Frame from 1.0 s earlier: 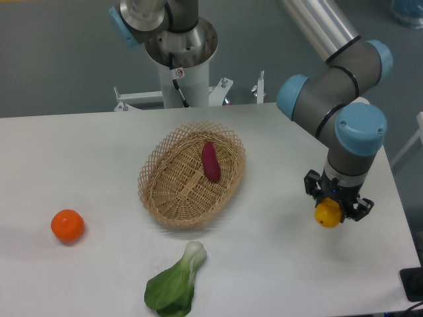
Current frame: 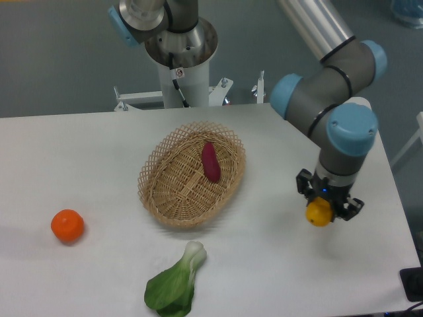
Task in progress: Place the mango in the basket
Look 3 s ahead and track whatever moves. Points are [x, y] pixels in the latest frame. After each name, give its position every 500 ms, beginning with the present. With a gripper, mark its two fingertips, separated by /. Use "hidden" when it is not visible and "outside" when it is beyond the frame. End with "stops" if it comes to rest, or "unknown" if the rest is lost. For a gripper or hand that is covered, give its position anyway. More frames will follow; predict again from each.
yellow mango: [322, 209] [267, 203] [219, 195] [188, 190] [184, 195] stops
gripper: [333, 215]/[319, 207] [279, 207]/[266, 198] [212, 206]/[203, 195] [186, 199]/[178, 188] [190, 203]/[171, 177] [208, 203]/[187, 177] [262, 209]/[234, 185]

